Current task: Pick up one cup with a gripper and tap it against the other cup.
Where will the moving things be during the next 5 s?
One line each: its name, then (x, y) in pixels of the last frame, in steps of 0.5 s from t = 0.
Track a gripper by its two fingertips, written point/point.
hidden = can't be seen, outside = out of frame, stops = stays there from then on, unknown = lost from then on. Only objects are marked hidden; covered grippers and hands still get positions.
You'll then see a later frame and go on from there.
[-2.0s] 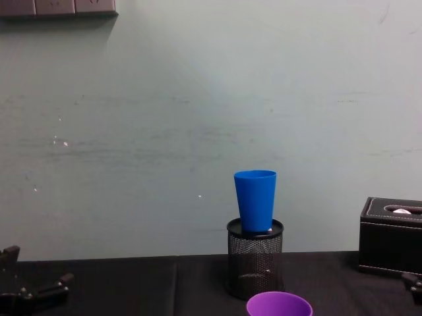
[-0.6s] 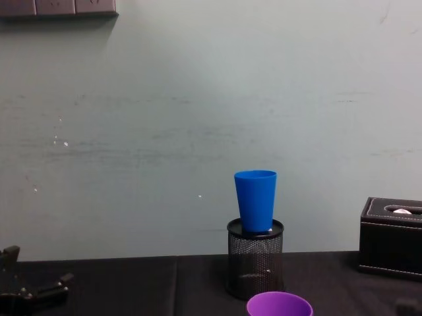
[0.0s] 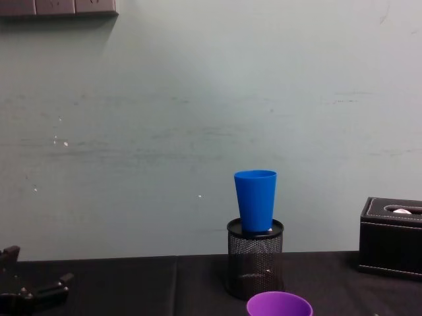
purple plastic cup: (278, 315) (278, 315) (276, 315) (278, 315) (278, 315) (278, 315) (278, 315) (278, 315) (281, 315) (285, 273) (281, 249)
robot's right gripper: outside outside/(312, 314) outside/(297, 303) outside/(288, 303) outside/(286, 304) outside/(283, 307) outside/(283, 308) outside/(283, 308) (265, 315)/(285, 289) (273, 254)/(290, 235) (267, 227)/(283, 210)

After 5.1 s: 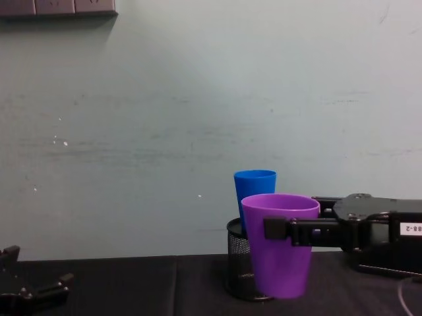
purple plastic cup: (280, 245) (280, 246) (280, 246) (280, 246) (280, 246) (280, 246) (280, 246) (280, 246) (276, 242) (264, 228) (262, 216)
robot's right gripper: (265, 227)/(282, 210) (265, 228)/(281, 210) (265, 228)/(282, 210) (265, 228)/(282, 210) (265, 228)/(282, 210) (265, 228)/(282, 210) (265, 228)/(282, 210) (265, 228)/(282, 210) (261, 226)/(279, 209) (247, 212)/(271, 201) (245, 201)/(270, 192)

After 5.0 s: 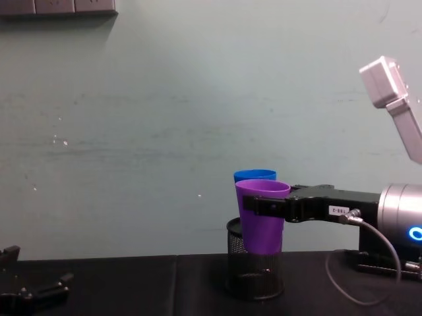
purple plastic cup: (262, 216) (261, 210) (260, 204) (258, 199) (257, 196) (257, 196) (258, 197) (258, 197) (258, 197) (261, 202) (269, 209)
robot's right gripper: (245, 201)/(270, 192) (244, 194)/(270, 186) (243, 188)/(269, 182) (241, 184)/(267, 178) (241, 181)/(266, 175) (241, 181)/(266, 176) (241, 181)/(266, 176) (241, 181)/(266, 176) (241, 181)/(266, 176) (245, 186)/(270, 179) (251, 189)/(275, 181)

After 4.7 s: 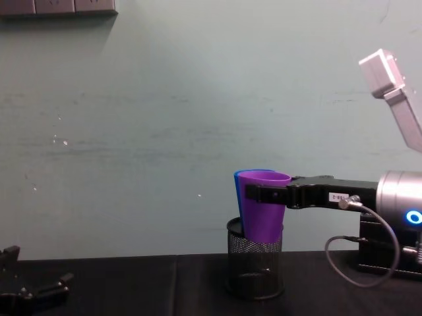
purple plastic cup: (263, 206) (273, 210) (284, 219) (291, 240) (291, 238) (291, 236) (291, 236) (286, 247) (284, 286) (283, 307) (281, 315)
robot's right gripper: (247, 190)/(272, 183) (254, 188)/(278, 179) (268, 202)/(290, 190) (274, 222)/(296, 208) (274, 219)/(296, 206) (274, 218)/(296, 205) (274, 218)/(296, 205) (268, 226)/(290, 211) (268, 278)/(290, 256) (267, 303)/(288, 279) outside/(287, 297)

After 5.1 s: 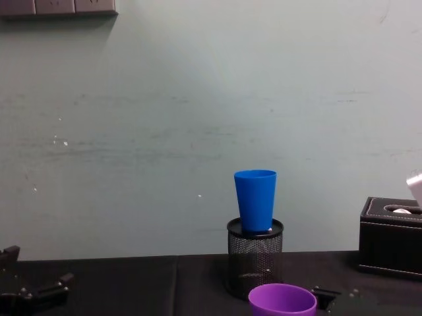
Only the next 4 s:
robot's right gripper: outside/(287, 299) outside/(287, 301) outside/(288, 300) outside/(288, 300) outside/(288, 300) outside/(292, 296) (268, 280)/(298, 252) (322, 252)/(369, 235) (331, 268)/(377, 249)

